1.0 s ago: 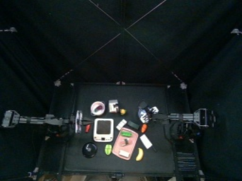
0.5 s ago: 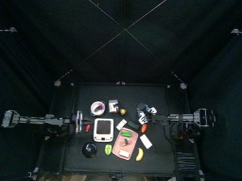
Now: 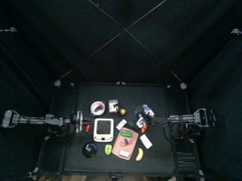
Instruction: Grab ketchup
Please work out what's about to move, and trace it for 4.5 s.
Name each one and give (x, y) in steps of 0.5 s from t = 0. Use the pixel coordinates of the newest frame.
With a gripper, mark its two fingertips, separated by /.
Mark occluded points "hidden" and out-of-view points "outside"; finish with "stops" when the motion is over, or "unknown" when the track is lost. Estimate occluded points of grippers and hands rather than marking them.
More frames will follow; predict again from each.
robot's left gripper: (94, 120)/(94, 124) (94, 120)/(94, 124) (94, 121)/(94, 125) (92, 125)/(92, 128) (90, 122)/(91, 125) (87, 123)/(89, 125) (85, 124)/(89, 128) (86, 124)/(91, 128) stops
robot's right gripper: (137, 121)/(142, 116) (136, 124)/(141, 119) (135, 125)/(139, 119) (133, 126)/(138, 120) stops

